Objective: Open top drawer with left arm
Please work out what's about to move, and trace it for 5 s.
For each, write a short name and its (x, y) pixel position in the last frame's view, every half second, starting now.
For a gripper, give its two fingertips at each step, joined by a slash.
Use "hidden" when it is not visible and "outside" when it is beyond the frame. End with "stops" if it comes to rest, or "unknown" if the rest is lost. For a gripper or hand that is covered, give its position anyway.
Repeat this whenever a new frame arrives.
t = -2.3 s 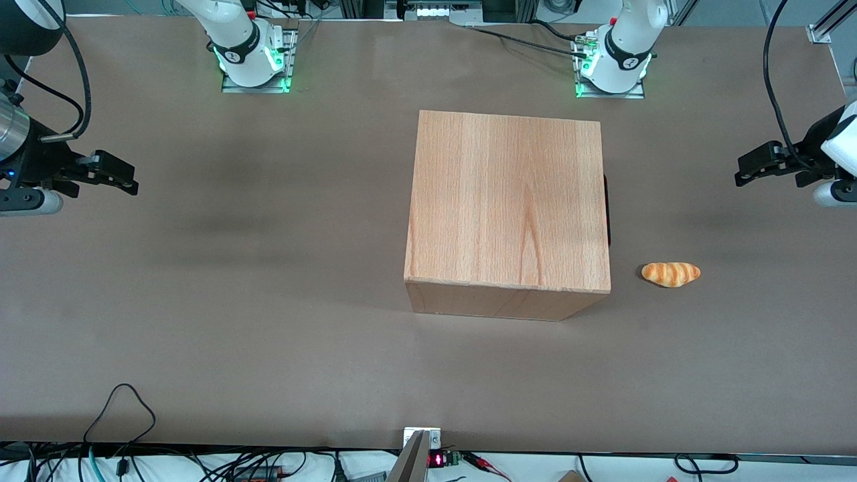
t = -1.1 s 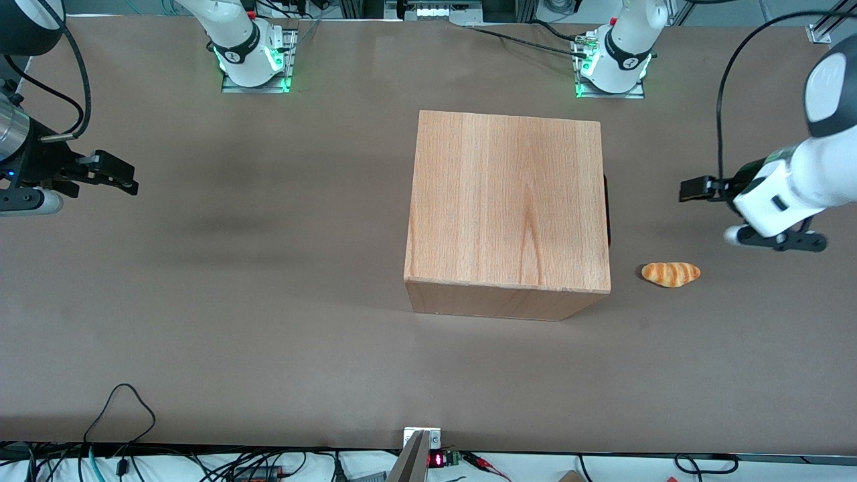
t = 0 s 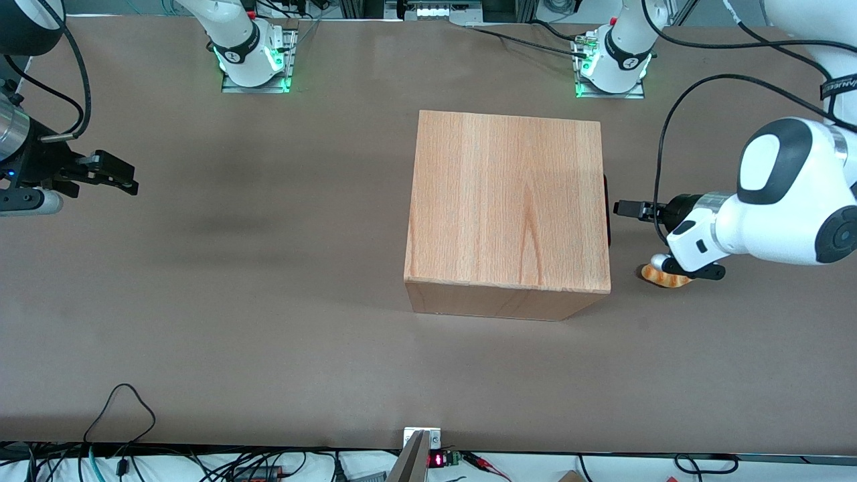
wooden top drawer with black handle: (522, 220) (522, 220) (522, 220) (522, 220) (523, 220) (524, 220) (532, 220) (553, 221) (574, 222) (598, 222) (620, 223)
gripper: (617, 208)/(654, 214) (603, 214)/(637, 219) (600, 217)/(634, 222) (599, 221)/(635, 227) (598, 221)/(634, 227) (599, 222)/(635, 227) (609, 223)/(644, 228) (628, 228)/(662, 230) (646, 232)/(680, 232) (672, 236)/(704, 233) (697, 240)/(729, 235)

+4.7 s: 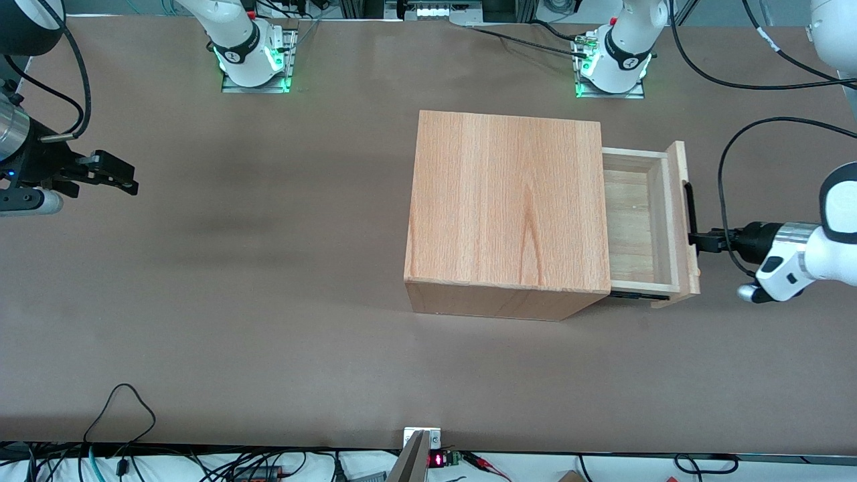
wooden top drawer with black handle: (607, 222) (626, 223) (644, 224) (656, 225) stops
gripper: (679, 237)/(711, 233) (700, 240)/(732, 235) (719, 242)/(750, 236) (729, 243)/(760, 236) (730, 242)/(761, 236) (730, 242)/(761, 237) (731, 243)/(762, 239) (740, 250)/(773, 247) (747, 251)/(781, 248) (768, 251)/(803, 248) (786, 232)/(827, 233)

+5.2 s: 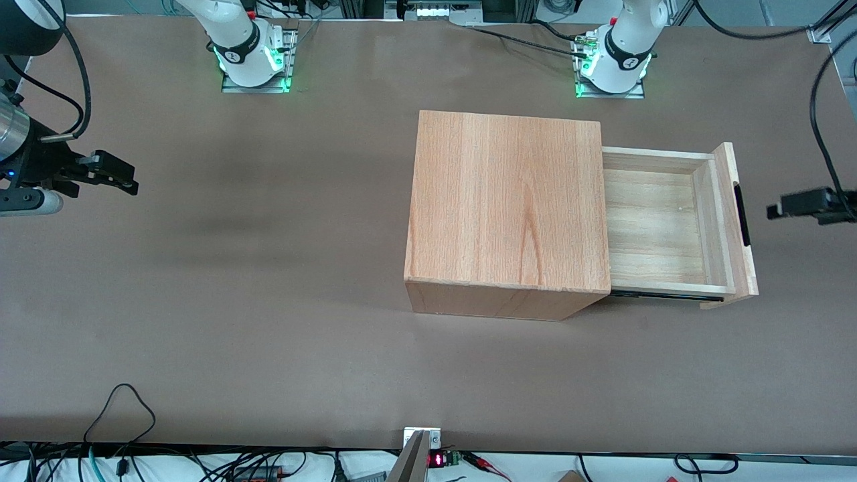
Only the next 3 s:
gripper: (769, 213)/(817, 219) (725, 180)/(778, 189) (714, 180)/(767, 188) (743, 178)/(798, 182) (736, 161)/(792, 166) stops

